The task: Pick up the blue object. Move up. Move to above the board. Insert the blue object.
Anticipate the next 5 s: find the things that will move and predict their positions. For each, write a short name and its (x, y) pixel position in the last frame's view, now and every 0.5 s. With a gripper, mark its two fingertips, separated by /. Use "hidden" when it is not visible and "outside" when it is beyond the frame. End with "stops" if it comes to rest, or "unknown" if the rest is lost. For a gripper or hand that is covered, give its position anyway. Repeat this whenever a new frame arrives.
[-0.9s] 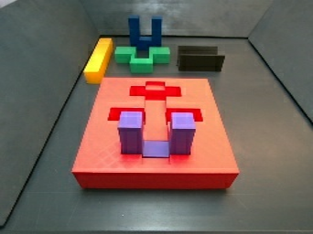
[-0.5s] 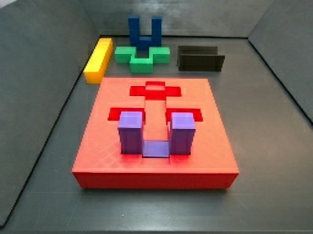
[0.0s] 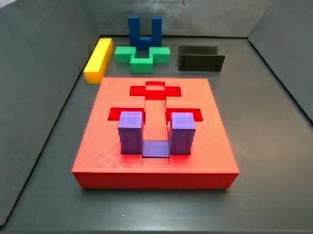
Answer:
blue U-shaped block: (145, 33) (145, 33) (145, 33) (146, 33) (148, 32) (148, 33) (148, 30) (149, 18) hidden hidden hidden
gripper: (183, 2)/(155, 1) (179, 9)/(152, 6) (174, 17)/(147, 14) (173, 27)/(147, 24) (165, 29)/(154, 28) (165, 30)/(153, 29) (166, 27)/(154, 26) (167, 16)/(155, 15) outside outside outside

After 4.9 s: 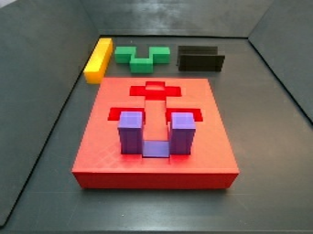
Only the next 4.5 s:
blue U-shaped block: hidden hidden hidden hidden (144, 9) (165, 33) (170, 50) (166, 59) (158, 66) (154, 67)
gripper: outside outside outside outside outside (197, 27)/(175, 27) (200, 44)/(179, 44) (197, 48)/(176, 49) (185, 60)/(165, 61) (182, 60)/(162, 60)

